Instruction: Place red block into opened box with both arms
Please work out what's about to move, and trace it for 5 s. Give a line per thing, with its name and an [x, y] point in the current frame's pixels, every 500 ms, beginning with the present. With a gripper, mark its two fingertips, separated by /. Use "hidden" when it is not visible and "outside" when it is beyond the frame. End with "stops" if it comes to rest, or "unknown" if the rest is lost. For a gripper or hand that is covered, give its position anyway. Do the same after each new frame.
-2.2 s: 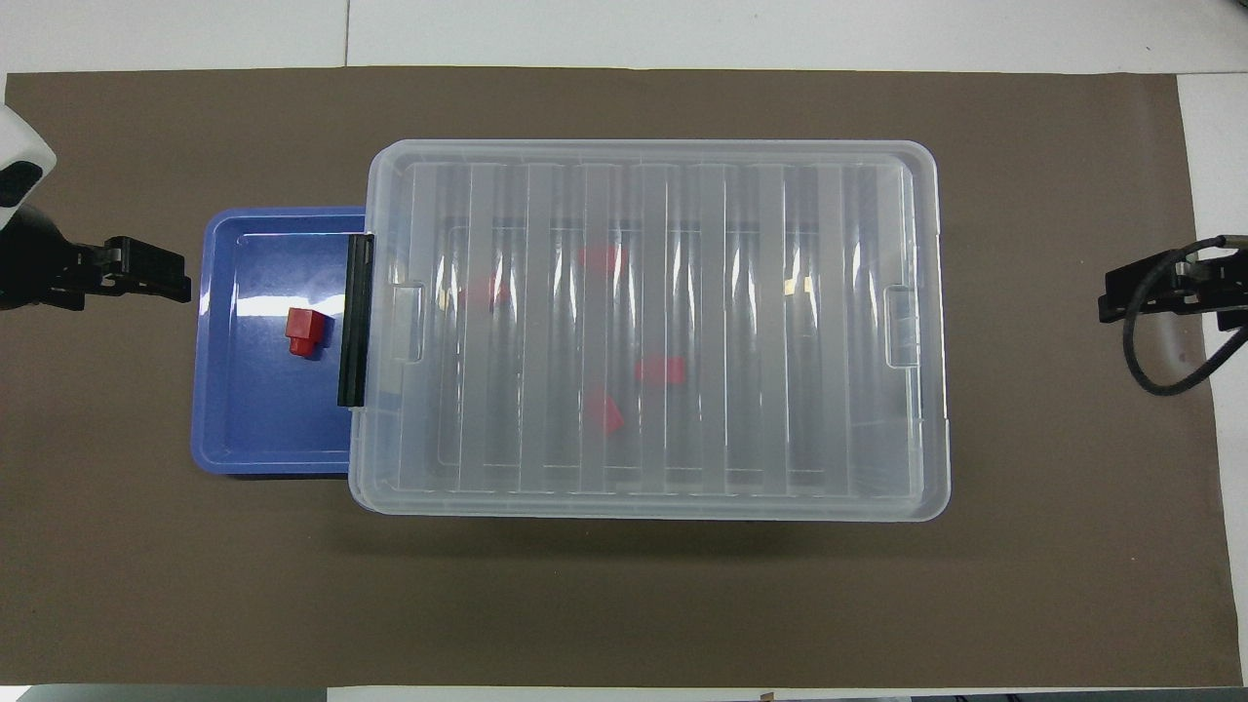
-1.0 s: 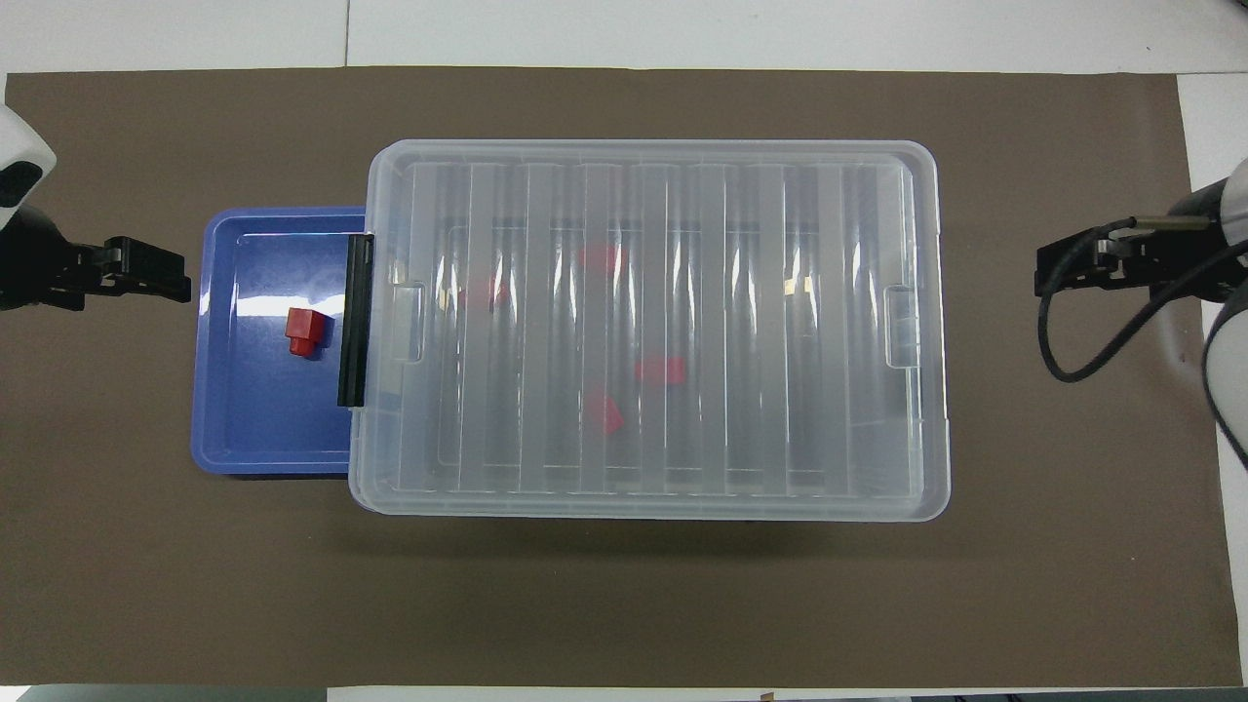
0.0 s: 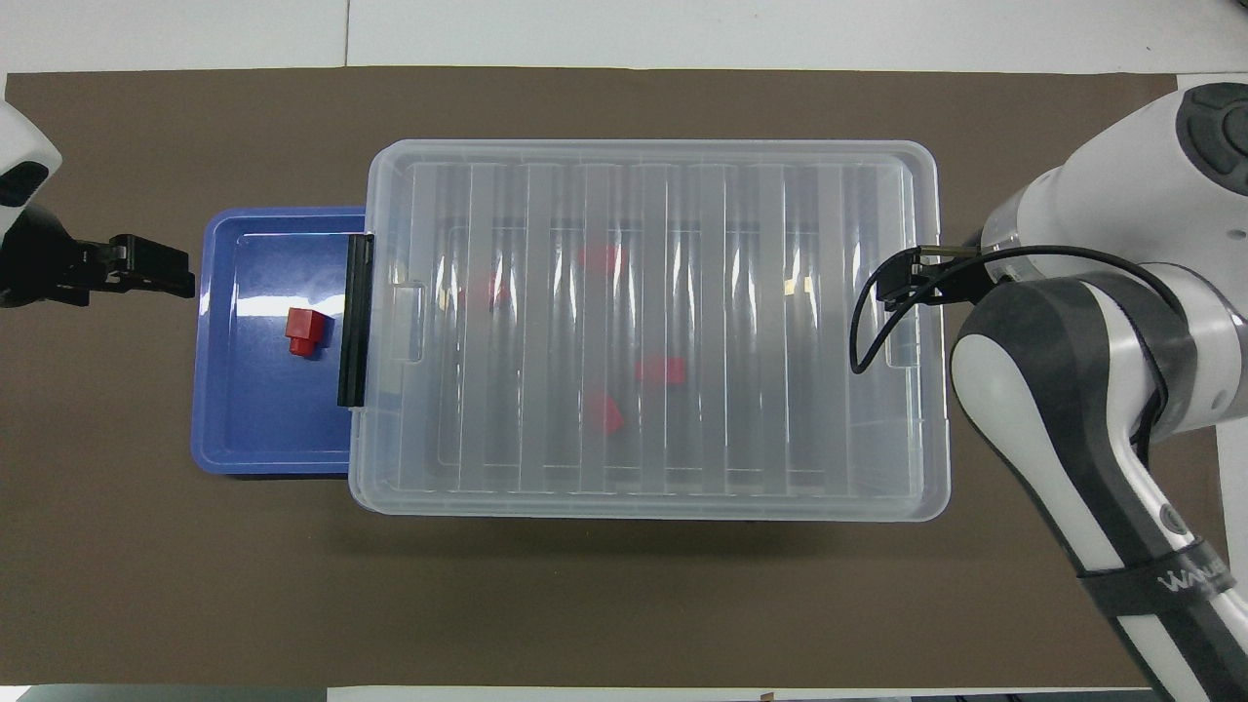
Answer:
clear plastic lid: [653, 330] [653, 330] [653, 330] [659, 330] [677, 330] [713, 330] [761, 330] [804, 330] [841, 332] [865, 334] [868, 335]
red block: [304, 331] [304, 331] [304, 331] [304, 331] [304, 331] [302, 333] [289, 339] [261, 343] [304, 339] [392, 338] [446, 343]
robot's left gripper: [179, 278]/[80, 287] [225, 289]/[136, 294] [280, 305]/[205, 306] [318, 314]/[251, 315] [328, 315]/[261, 315] [330, 318]/[271, 317] [310, 322]/[285, 322] [268, 323]/[239, 325] [331, 317]/[300, 321] [409, 314]/[379, 319] [475, 321]/[447, 326]
robot's right gripper: [977, 310]/[892, 302] [972, 331]/[888, 324] [989, 337]/[905, 331] [1010, 338]/[927, 334] [1031, 337]/[948, 336] [1068, 327]/[986, 330] [1107, 323]/[1024, 329] [1157, 319]/[1075, 330] [1200, 318]/[1117, 333] [1221, 322]/[1138, 337] [1231, 314]/[1146, 331]

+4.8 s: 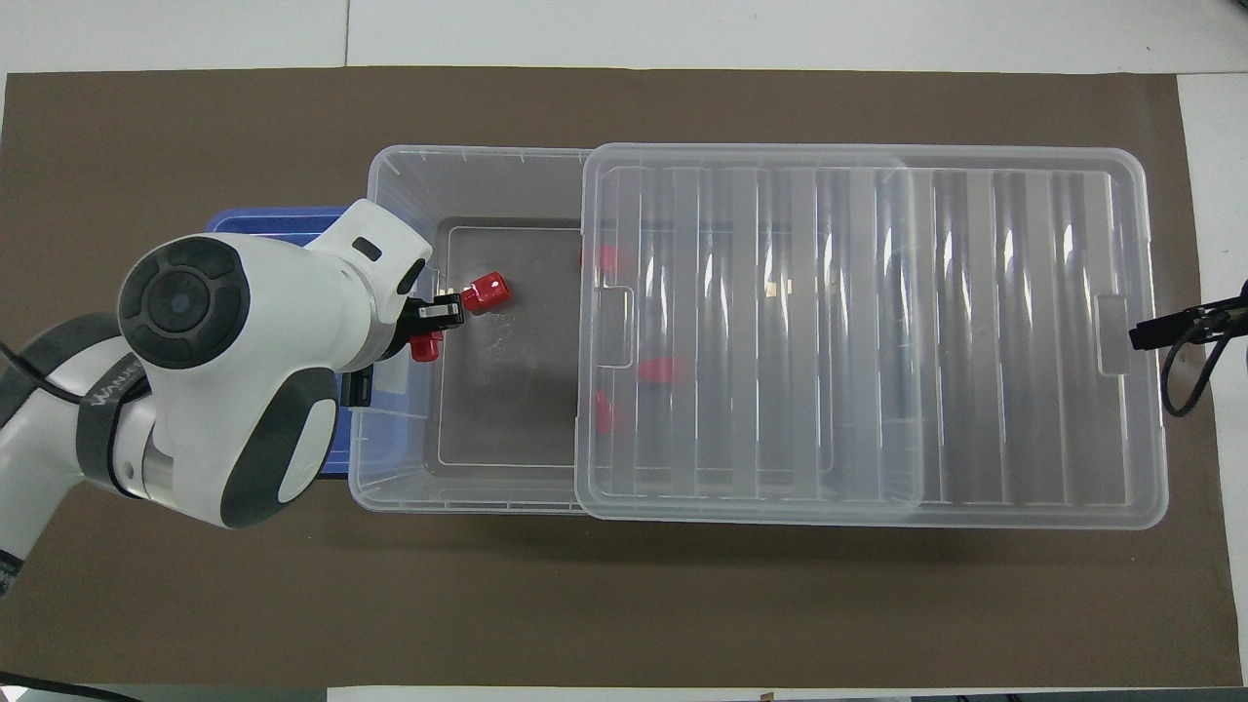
clear plastic lid: [868, 335] [868, 335] [868, 335] [868, 335] [868, 335] [868, 335] [868, 335] [868, 335] [868, 335] [832, 334] [789, 333]
red block: [425, 339] [471, 347] [524, 391] [527, 399] [518, 397] stops
robot's left gripper: [447, 315]/[418, 320] [510, 339]/[484, 344] [534, 370]/[508, 376] [534, 378]/[510, 384] [550, 367]/[483, 387] [534, 366]/[460, 388] [470, 360]/[387, 382] [320, 316]/[230, 333] [188, 273]/[93, 288] [120, 252]/[19, 265] [134, 263]/[33, 273]
robot's right gripper: [1224, 318]/[1141, 334] outside/[1162, 323] outside/[1186, 312] [1245, 291]/[1150, 304] [1180, 293]/[1077, 298] [1185, 291]/[1081, 297] outside/[1180, 287] [1234, 312]/[1233, 312] [1183, 322]/[1182, 323] [1121, 313]/[1120, 313] [1061, 315]/[1061, 316]

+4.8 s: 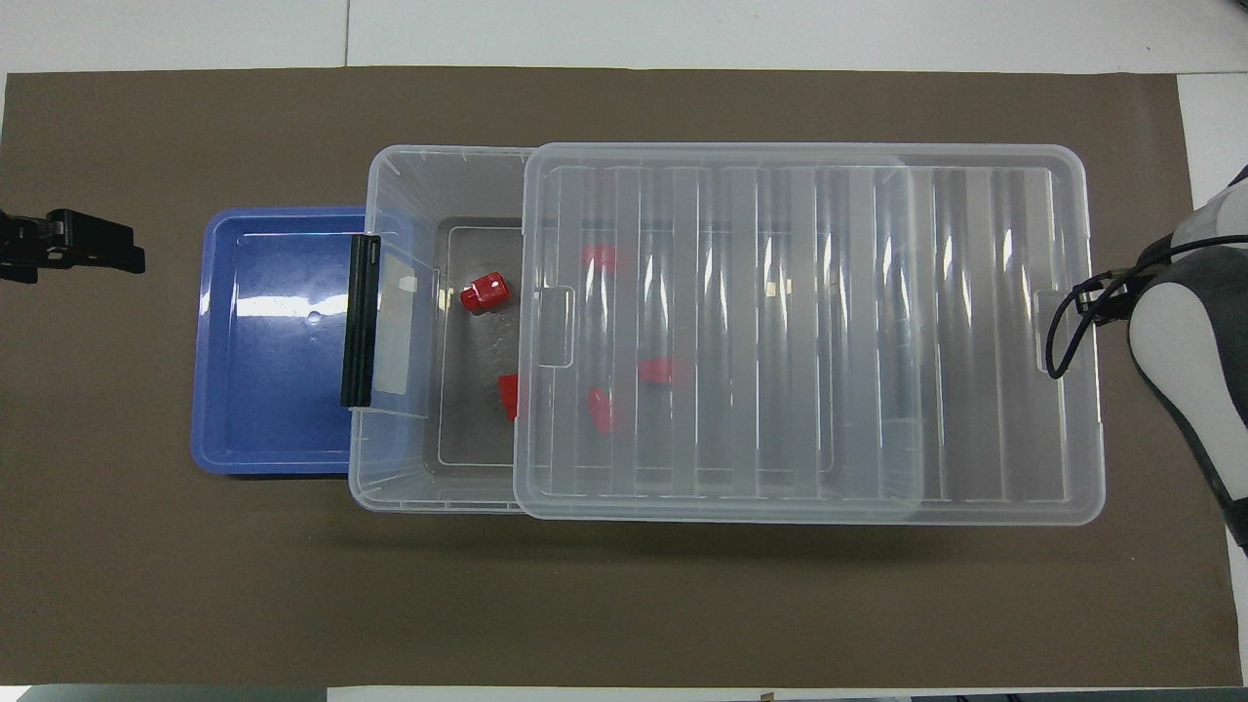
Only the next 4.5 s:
clear plastic lid: [807, 333] [766, 332] [727, 331] [703, 331] [684, 330] [669, 330] stops
robot's right gripper: [1090, 315]/[1089, 315] [1036, 317]/[1036, 317] [1007, 317]/[1007, 317] [977, 311]/[976, 311] [969, 311]/[968, 311] [950, 313]/[949, 313] [976, 320]/[951, 320] [1081, 307]/[994, 307] [1216, 318]/[1098, 317] [1222, 314]/[1106, 312]

